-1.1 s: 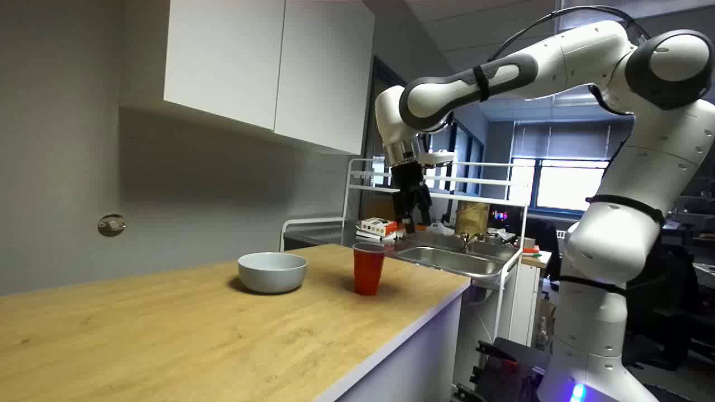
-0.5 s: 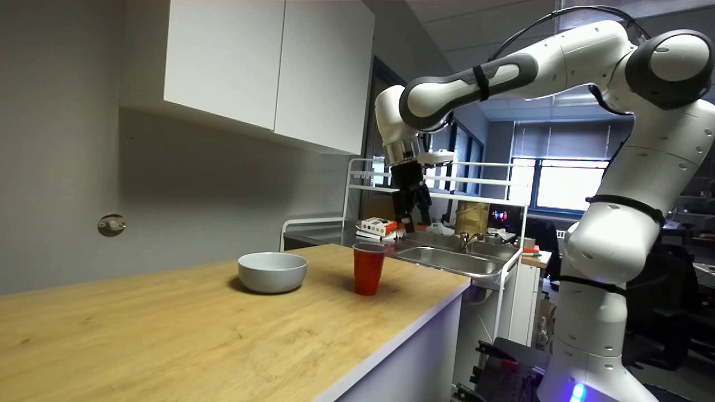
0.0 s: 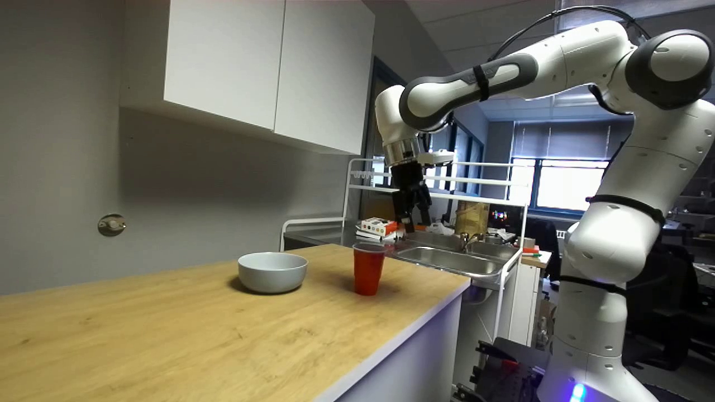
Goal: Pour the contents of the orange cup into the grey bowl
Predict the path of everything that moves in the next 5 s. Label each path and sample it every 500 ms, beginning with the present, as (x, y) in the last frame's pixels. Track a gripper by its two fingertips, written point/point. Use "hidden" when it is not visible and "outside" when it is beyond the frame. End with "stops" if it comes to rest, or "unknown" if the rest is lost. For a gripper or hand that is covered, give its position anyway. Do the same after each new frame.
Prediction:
orange plastic cup: (369, 269) (369, 269) (369, 269) (369, 269) (369, 269) (369, 269) (370, 269) (364, 266) (359, 260) (350, 240) (337, 230)
gripper: (426, 223)/(411, 231) (426, 223)/(411, 231) (423, 227)/(405, 235) (410, 238)/(386, 243) (402, 243)/(375, 246) (401, 251)/(374, 255) (392, 257)/(376, 259) (378, 253)/(377, 253) (374, 248)/(372, 248) (364, 227)/(362, 227) (351, 213)/(349, 213)

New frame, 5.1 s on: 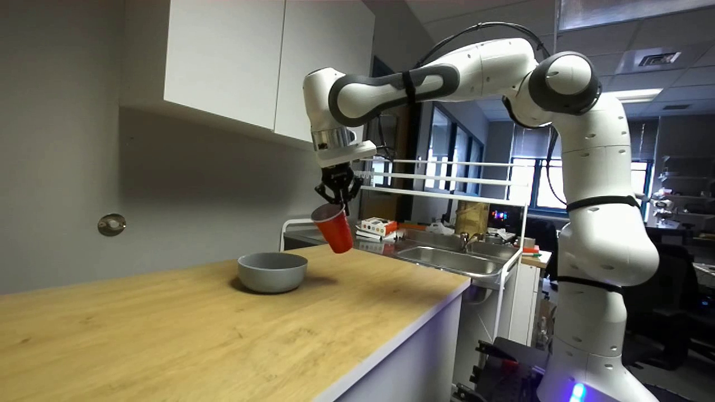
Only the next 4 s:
orange plastic cup: (333, 228) (326, 224) (318, 220) (315, 207) (313, 201) hidden hidden hidden (307, 164)
gripper: (346, 214)/(344, 214) (332, 216)/(331, 217) (324, 206)/(323, 207) (320, 192)/(319, 193) (315, 185)/(314, 186) (312, 178)/(311, 178) (308, 171)/(307, 172) (307, 162)/(306, 163) (304, 150)/(304, 151)

